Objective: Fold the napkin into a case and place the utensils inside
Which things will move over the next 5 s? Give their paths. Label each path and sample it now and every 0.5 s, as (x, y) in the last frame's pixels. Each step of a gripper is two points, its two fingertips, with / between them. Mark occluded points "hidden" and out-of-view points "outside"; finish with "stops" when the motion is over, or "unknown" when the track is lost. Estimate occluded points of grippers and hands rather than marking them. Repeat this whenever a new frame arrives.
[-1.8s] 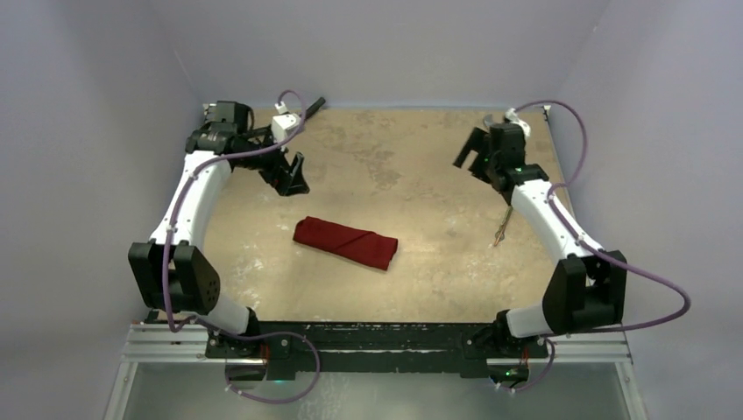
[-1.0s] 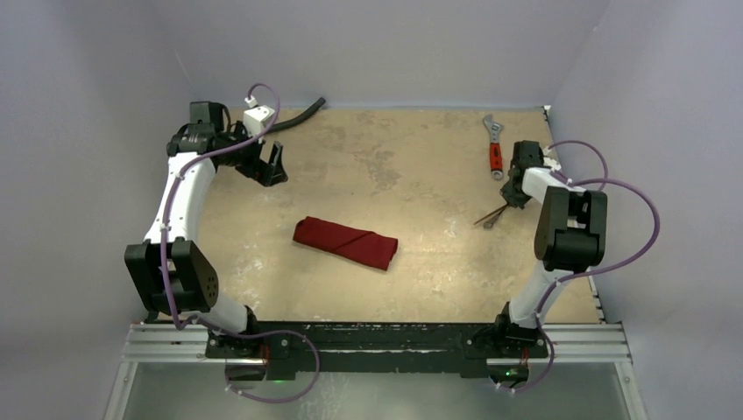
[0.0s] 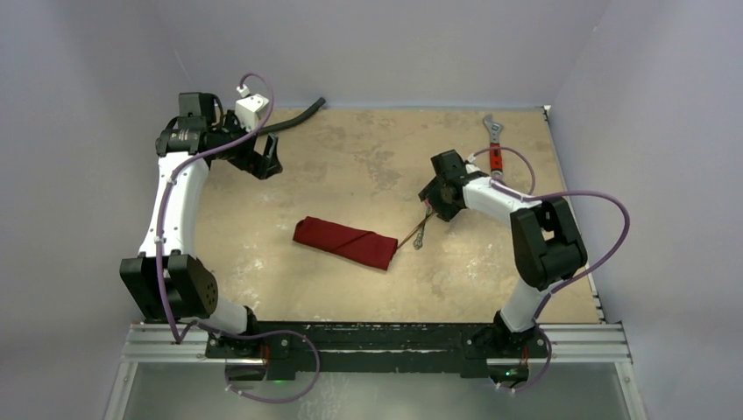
iridescent gold spoon: (426, 218) (427, 216) (427, 215) (426, 215) (423, 216) (422, 216) (422, 213) (432, 195) (450, 188) (435, 186) (404, 181)
copper fork: (419, 225) (422, 223) (423, 221) (419, 220) (408, 212) (407, 211) (407, 208) (407, 199) (388, 212) (381, 217) (381, 217)
robot's left gripper: (256, 151)/(282, 168) (257, 151)/(283, 168) (258, 151)/(284, 167) (259, 151)/(284, 167) (259, 152)/(285, 167) (260, 152)/(286, 167) (260, 152)/(286, 167) (272, 156)/(296, 172) (302, 166)/(323, 181) (326, 171)/(343, 188) (355, 192)/(363, 204)
robot's right gripper: (425, 200)/(439, 213) (449, 187)/(464, 196) (433, 177)/(450, 182) (431, 185)/(440, 187) (453, 192)/(460, 194) (444, 198)/(459, 203) (442, 201)/(442, 201) (454, 177)/(454, 177) (478, 171)/(478, 171) (470, 174)/(470, 174) (425, 170)/(425, 170)

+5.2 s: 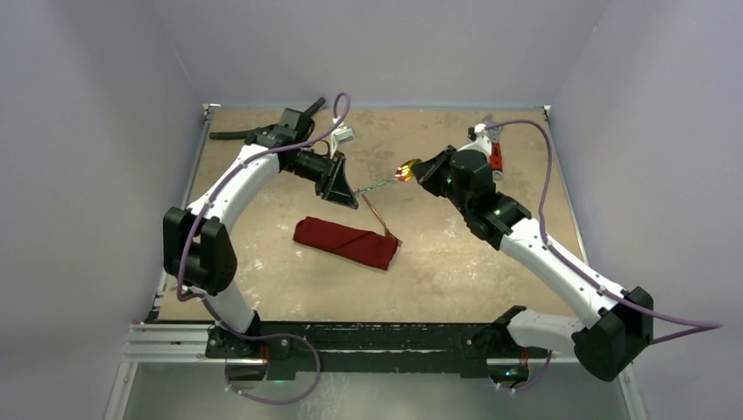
iridescent gold spoon: (389, 179) (378, 188) (376, 190) (375, 190) (381, 208) (392, 235) (389, 243) (381, 246) (374, 248) (369, 249) (366, 249)
robot's left gripper: (358, 202)/(359, 204) (350, 217)/(350, 218) (346, 219)/(346, 220) (345, 219)/(345, 219) (332, 208)/(338, 223) (305, 216)/(313, 225) (306, 223)/(309, 226) stops
robot's right gripper: (414, 166)/(414, 166) (397, 171)/(405, 172) (394, 179)/(404, 176) (392, 184)/(397, 182) (402, 193)/(402, 193) (422, 239)/(423, 239) (412, 244)/(412, 244) (408, 246)/(409, 246) (395, 250)/(395, 250) (384, 253)/(384, 254) (378, 254)/(379, 254)

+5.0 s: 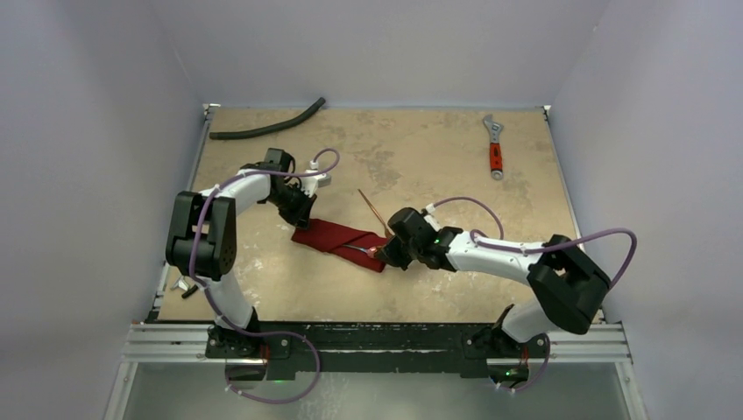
copper fork: (380, 217) (380, 217) (382, 216) (383, 215) (383, 215) (383, 215) (383, 215) (387, 215) (400, 209) (411, 188) (377, 183)
robot's left gripper: (308, 227)/(309, 228) (308, 227)/(309, 228) (309, 228)/(309, 228) (309, 229)/(309, 229) (308, 228)/(308, 229) (301, 208)/(307, 215) (301, 207)/(307, 213) (301, 207)/(307, 213) (301, 205)/(307, 210) (305, 191)/(316, 202) (306, 144)/(317, 171)
robot's right gripper: (378, 254)/(378, 254) (380, 251)/(380, 251) (381, 247)/(381, 247) (381, 234)/(401, 249) (413, 229)/(431, 237) (407, 220)/(425, 228) (377, 182)/(393, 183) (372, 204)/(384, 202) (401, 207)/(401, 207) (410, 172)/(410, 172) (377, 176)/(377, 176)

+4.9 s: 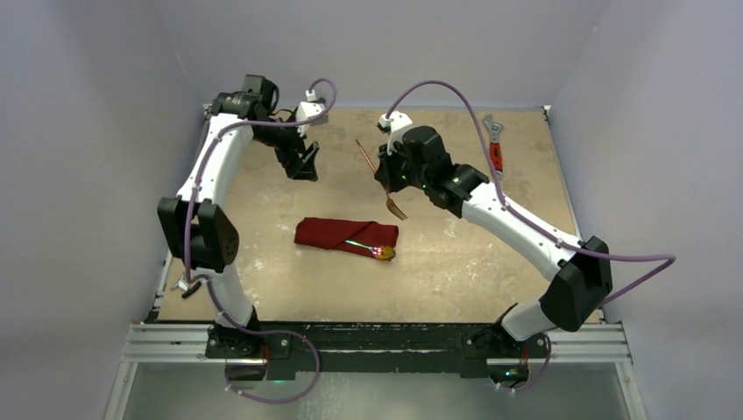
copper fork: (381, 180) (355, 205) (347, 222) (346, 222) (346, 210) (345, 187) (340, 183) (343, 189) (371, 190) (400, 218) (407, 231)
robot's left gripper: (308, 153)/(318, 178) (313, 139)/(315, 180) (321, 185)/(317, 215) (314, 212)/(314, 214) (312, 195)/(312, 197) (310, 176)/(309, 177) (311, 168)/(311, 168) (314, 173)/(314, 173) (315, 178)/(308, 210) (280, 211)/(291, 227) (291, 223)/(306, 232)
robot's right gripper: (377, 174)/(377, 174) (354, 202)/(354, 202) (344, 222)/(344, 222) (338, 219)/(338, 219) (325, 216)/(340, 197) (389, 138)/(415, 142) (380, 181)/(394, 188) (380, 188)/(380, 188) (407, 188)/(407, 188) (434, 217)/(434, 217) (437, 229)/(437, 229)

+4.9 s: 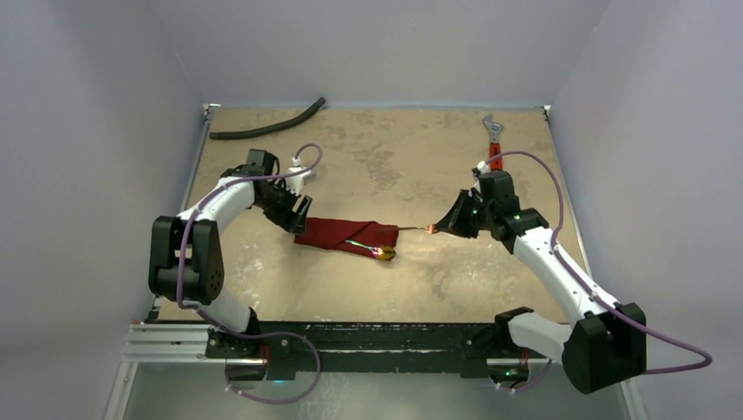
iridescent gold spoon: (369, 247) (369, 247) (369, 247) (369, 247) (366, 247) (359, 245) (352, 244) stops
copper fork: (407, 227) (403, 233) (393, 234) (379, 237) (366, 230) (357, 234) stops
robot's right gripper: (437, 226)/(437, 226) (435, 232)/(435, 232) (422, 229)/(422, 229) (408, 233)/(408, 233) (399, 229)/(399, 229) (383, 234)/(383, 234) (378, 232)/(378, 232) (379, 235)/(379, 235) (383, 238)/(383, 238) stops

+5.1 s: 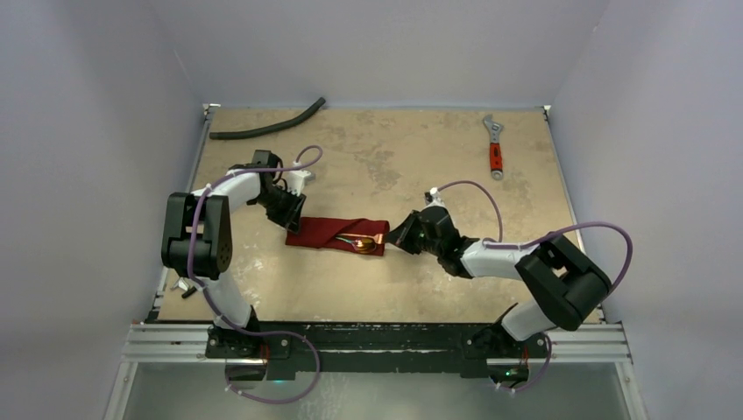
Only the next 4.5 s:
copper fork: (356, 237) (351, 233) (346, 231) (343, 227) (344, 227) (345, 227) (345, 227) (345, 227) (345, 228) (350, 235)
robot's left gripper: (295, 229)/(299, 232) (296, 230)/(299, 232) (296, 230)/(299, 232) (294, 230)/(298, 232) (292, 229)/(298, 233) (290, 210)/(298, 216) (330, 198)/(337, 204) (349, 203)/(354, 208) (349, 205)/(354, 211) (354, 211)/(359, 217)
robot's right gripper: (384, 237)/(384, 237) (379, 232)/(379, 232) (372, 233)/(372, 233) (368, 227)/(368, 227) (363, 219)/(378, 224) (371, 214)/(387, 218) (380, 232)/(388, 235) (379, 216)/(379, 216) (369, 213)/(369, 213) (376, 217)/(376, 217)

